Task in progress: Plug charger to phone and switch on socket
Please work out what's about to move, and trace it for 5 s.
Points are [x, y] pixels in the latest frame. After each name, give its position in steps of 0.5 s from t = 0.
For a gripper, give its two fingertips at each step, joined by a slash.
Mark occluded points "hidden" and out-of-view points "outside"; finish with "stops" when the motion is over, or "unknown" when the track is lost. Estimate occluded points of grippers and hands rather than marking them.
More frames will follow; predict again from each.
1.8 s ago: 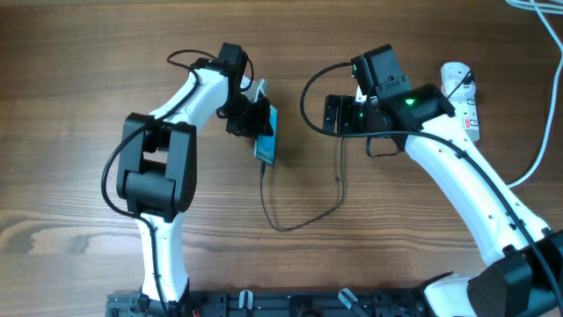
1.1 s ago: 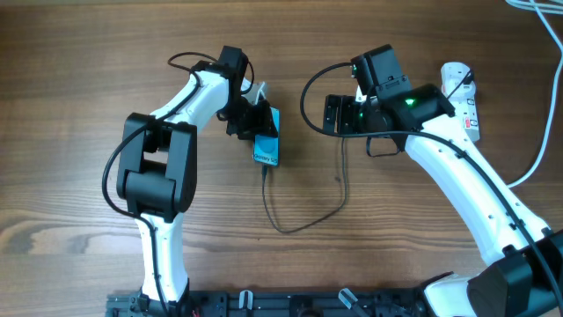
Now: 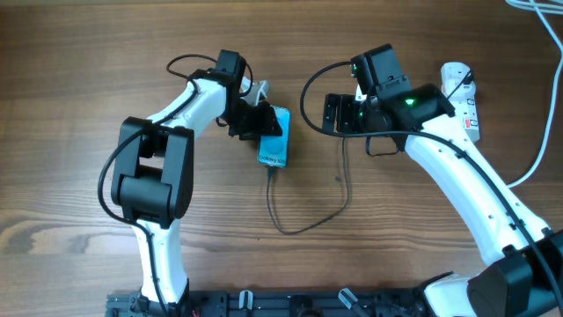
robot's left gripper: [268, 137]/[282, 134] [268, 137]/[283, 134] [265, 136]/[285, 131] [209, 134]/[230, 108] stops
robot's right gripper: [326, 115]/[369, 119] [326, 115]/[369, 119] [326, 115]/[369, 119] [326, 115]/[369, 119] [335, 96]/[379, 104] [524, 76]/[553, 118] [478, 121]/[505, 152] [476, 101]/[504, 130] stops

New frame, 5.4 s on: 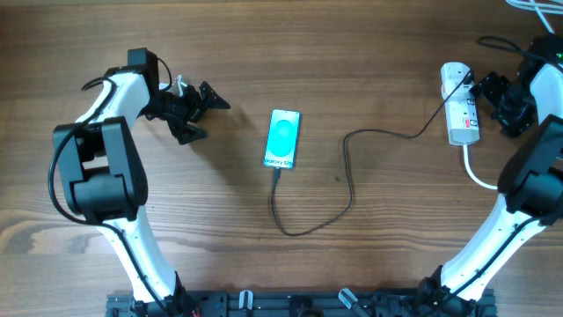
robot's left gripper: [207, 134]/[229, 108] [207, 134]/[229, 108] [207, 134]/[229, 108] [207, 134]/[229, 108] [207, 134]/[229, 108] [207, 134]/[229, 108] [207, 134]/[229, 108] [163, 84]/[197, 63] [172, 84]/[208, 67] [203, 139]/[237, 137] [190, 178]/[225, 175]
robot's right gripper: [472, 101]/[500, 130] [467, 104]/[493, 135] [457, 114]/[486, 141] [464, 112]/[499, 133] [489, 62]/[525, 78] stops

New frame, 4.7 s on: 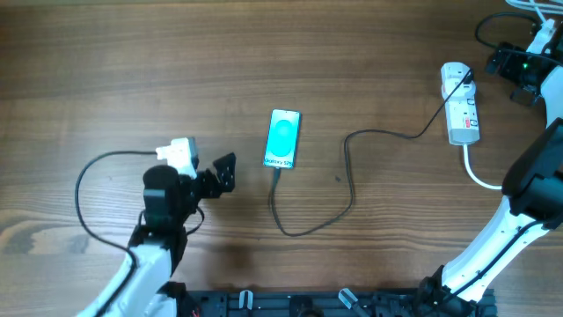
robot's left gripper: [198, 158]/[233, 156] [187, 182]/[223, 179] [167, 167]/[211, 172] [148, 167]/[196, 168] stops
robot's right gripper: [490, 59]/[526, 75] [490, 59]/[526, 75] [490, 59]/[526, 75] [490, 59]/[526, 75] [490, 59]/[526, 75] [490, 59]/[526, 75] [545, 2]/outside outside [466, 130]/[507, 149] [450, 145]/[493, 161] [453, 145]/[498, 160]

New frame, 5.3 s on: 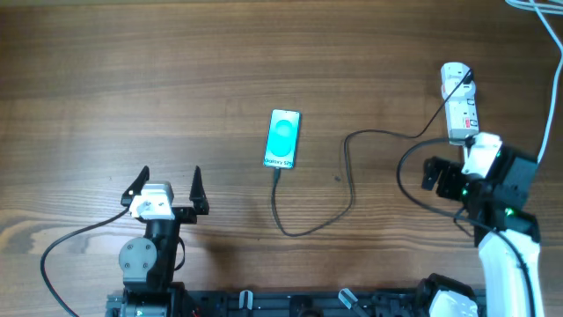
robot's right gripper: [427, 162]/[468, 171] [399, 185]/[437, 185] [389, 185]/[429, 180] [386, 171]/[432, 159] [401, 165]/[451, 158] stops

